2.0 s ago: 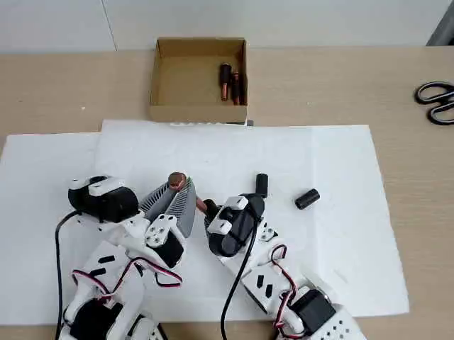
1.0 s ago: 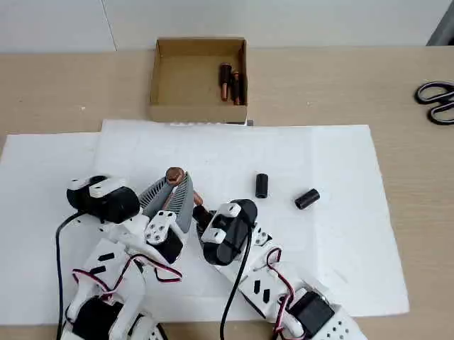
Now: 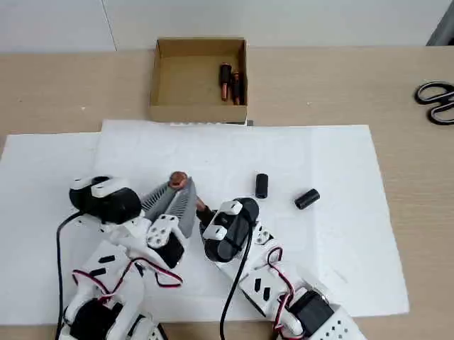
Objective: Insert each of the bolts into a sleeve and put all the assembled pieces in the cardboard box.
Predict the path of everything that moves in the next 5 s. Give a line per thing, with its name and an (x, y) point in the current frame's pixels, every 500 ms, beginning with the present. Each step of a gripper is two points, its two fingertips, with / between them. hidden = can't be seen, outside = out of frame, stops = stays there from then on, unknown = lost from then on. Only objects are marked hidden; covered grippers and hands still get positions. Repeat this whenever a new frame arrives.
copper bolt: (190, 194) (192, 199) (195, 203) (197, 208) (200, 211) (204, 212) (207, 212) (215, 209) (241, 187) (267, 166) (261, 103)
black sleeve: (206, 216) (207, 216) (208, 215) (209, 215) (208, 215) (207, 215) (209, 214) (215, 209) (241, 188) (267, 167) (261, 105)
left gripper: (175, 180)/(191, 178) (177, 185)/(194, 183) (180, 190)/(197, 189) (183, 195)/(200, 194) (186, 199)/(203, 198) (190, 202)/(207, 202) (187, 199)/(210, 203) (179, 197)/(206, 204) (160, 201)/(178, 205) (142, 205)/(149, 206) (143, 205)/(150, 208)
right gripper: (201, 222)/(214, 210) (201, 222)/(214, 210) (202, 221)/(215, 209) (202, 221)/(215, 208) (201, 221)/(214, 209) (201, 221)/(214, 208) (202, 220)/(216, 206) (208, 214)/(222, 200) (232, 190)/(248, 180) (256, 165)/(275, 160) (250, 110)/(269, 103)

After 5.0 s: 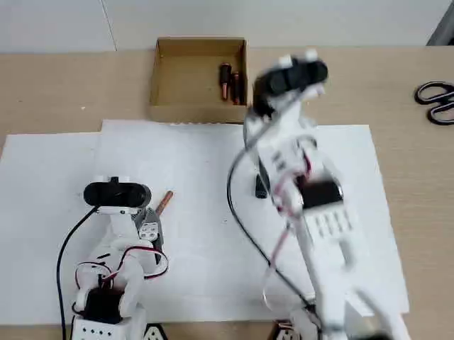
copper bolt: (261, 103) (233, 48) (226, 56) (223, 59) (219, 78) (214, 97) (213, 104) stops
black sleeve: (261, 105) (233, 48) (226, 56) (223, 59) (224, 78) (225, 97) (226, 105) stops
right gripper: (250, 110)/(269, 103) (226, 56)/(241, 52) (219, 64)/(233, 59) (216, 67)/(232, 62) (225, 70)/(245, 65) (235, 72)/(258, 69) (248, 98)/(274, 95) (258, 136)/(287, 134) (249, 159)/(276, 158) (247, 167)/(274, 165) (247, 176)/(273, 173)

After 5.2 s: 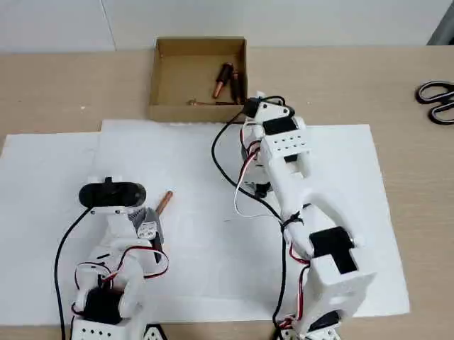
black sleeve: (262, 186) (262, 185) (261, 185) (262, 185) (271, 190) (289, 193) (303, 192) stops
left gripper: (143, 206)/(150, 208) (143, 206)/(150, 208) (143, 206)/(150, 208) (141, 200)/(148, 201) (120, 163)/(127, 163) (98, 131)/(106, 130) (99, 141)/(107, 137) (94, 172)/(105, 163) (94, 190)/(113, 177) (98, 201)/(119, 185) (100, 206)/(119, 190)
right gripper: (247, 180)/(273, 177) (249, 181)/(272, 179) (251, 182)/(270, 180) (254, 184)/(270, 182) (262, 187)/(279, 186) (280, 189)/(297, 189) (295, 188)/(312, 188) stops

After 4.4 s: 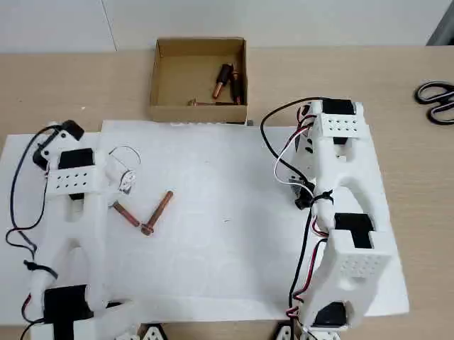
copper bolt: (121, 209) (121, 209) (121, 209) (121, 209) (119, 208) (121, 165) (132, 119) (143, 181) (152, 205) (175, 198) (187, 196)
black sleeve: (306, 192) (306, 192) (306, 192) (306, 192) (306, 192) (311, 173) hidden (267, 210) hidden hidden hidden
left gripper: (98, 200)/(119, 183) (99, 205)/(119, 189) (101, 210)/(120, 194) (102, 215)/(120, 199) (105, 209)/(118, 198) (106, 160)/(117, 152) (122, 110)/(137, 108) (131, 169)/(148, 168) (140, 194)/(155, 192) (161, 185)/(177, 184) (173, 181)/(190, 180)
right gripper: (297, 188)/(314, 188) (297, 188)/(314, 188) (297, 188)/(314, 188) (297, 188)/(314, 188) (297, 188)/(314, 188) (302, 167)/(320, 167) (307, 149)/(326, 149) (268, 201)/(287, 194) (243, 233)/(259, 223) (231, 232)/(245, 221) (220, 227)/(235, 214)

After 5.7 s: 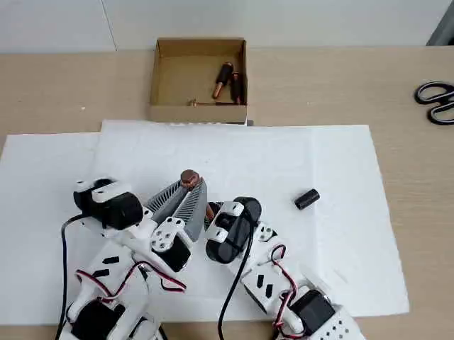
copper bolt: (200, 197) (192, 189) (194, 191) (196, 194) (199, 200) (206, 212) (215, 214) (213, 216) (252, 205) (276, 176) (264, 125)
black sleeve: (215, 214) (212, 214) (214, 210) (213, 212) (213, 214) (213, 216) (215, 214) (213, 216) (252, 206) (282, 199) hidden
left gripper: (184, 178)/(202, 178) (174, 172)/(192, 169) (175, 173)/(194, 170) (178, 180)/(196, 177) (183, 188)/(200, 186) (191, 200)/(211, 202) (186, 196)/(214, 206) (158, 179)/(168, 181) (145, 193)/(152, 194) (140, 206)/(146, 208) (140, 206)/(146, 208)
right gripper: (206, 220)/(221, 204) (204, 218)/(219, 205) (203, 213)/(219, 198) (203, 216)/(218, 200) (203, 218)/(217, 202) (204, 219)/(218, 202) (205, 216)/(220, 199) (202, 217)/(218, 201) (241, 205)/(258, 196) (266, 177)/(284, 172) (254, 128)/(272, 123)

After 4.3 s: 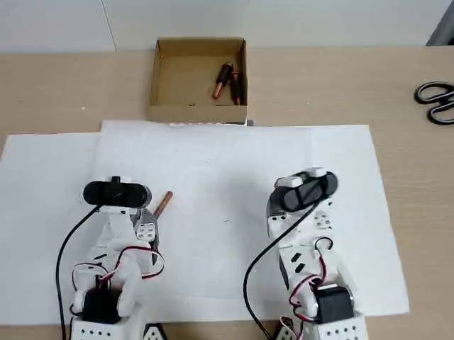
copper bolt: (282, 197) (269, 146) (256, 95) (234, 64) (222, 69) (219, 82) (217, 86) stops
black sleeve: (282, 199) hidden hidden (225, 57) (223, 73) (221, 87) (220, 93) stops
right gripper: (271, 196)/(289, 192) (259, 148)/(277, 143) (247, 99)/(264, 94) (226, 72)/(242, 67) (215, 77)/(231, 72) (219, 90)/(238, 84) (227, 94)/(249, 88) (258, 117)/(284, 112) (269, 160)/(296, 155) (274, 183)/(301, 175) (287, 179)/(313, 170)

